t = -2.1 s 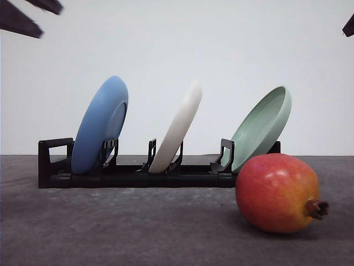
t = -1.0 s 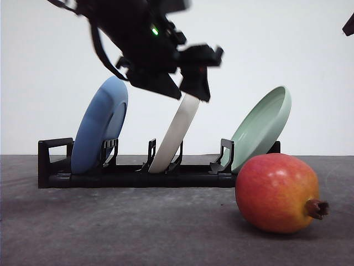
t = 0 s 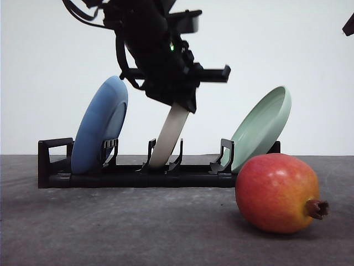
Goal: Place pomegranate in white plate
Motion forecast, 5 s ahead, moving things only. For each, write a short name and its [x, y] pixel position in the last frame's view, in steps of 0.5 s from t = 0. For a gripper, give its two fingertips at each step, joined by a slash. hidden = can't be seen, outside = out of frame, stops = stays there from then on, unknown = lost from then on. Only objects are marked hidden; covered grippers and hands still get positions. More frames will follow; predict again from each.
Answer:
white plate: [173, 122] [172, 87] [149, 67] [114, 84] [105, 125] [112, 196] [108, 217] stops
robot's left gripper: [197, 114]/[197, 114] [199, 59]/[199, 59] [173, 22]/[173, 22] [124, 17]/[124, 17] [108, 131]/[108, 131] [96, 203]/[82, 232] [85, 184]/[81, 206] [47, 94]/[65, 79] outside outside outside
robot's right gripper: [348, 25]/outside [348, 25]/outside [348, 25]/outside [348, 25]/outside [348, 25]/outside [348, 25]/outside [348, 25]/outside [349, 26]/outside [350, 31]/outside [305, 89]/[340, 106] [244, 149]/[290, 159]

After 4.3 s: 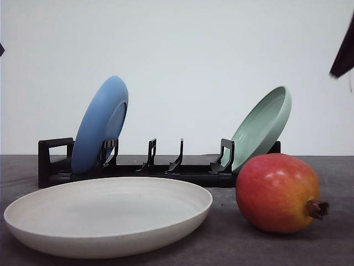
red pomegranate: [278, 193] [279, 193] [279, 193] [279, 178] [214, 129] [146, 173] [123, 188] stops
robot's right gripper: [334, 70]/outside [255, 125]/[298, 138] [247, 191]/[294, 195] [261, 207]/[300, 208] [189, 137]/[222, 144] [91, 192]/[133, 192] [82, 200]/[137, 200] [88, 107]/[137, 121] [224, 92]/[261, 110] [281, 96]/[318, 111] [299, 105]/[302, 105]

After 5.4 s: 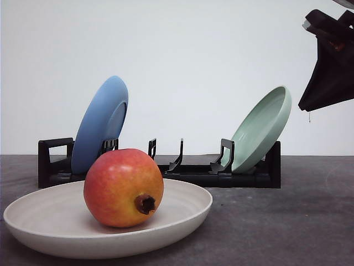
robot's right gripper: [299, 104]/[301, 105] [299, 104]/[301, 105] [299, 104]/[301, 105] [299, 104]/[301, 105] [341, 87]/[343, 87] outside outside stops

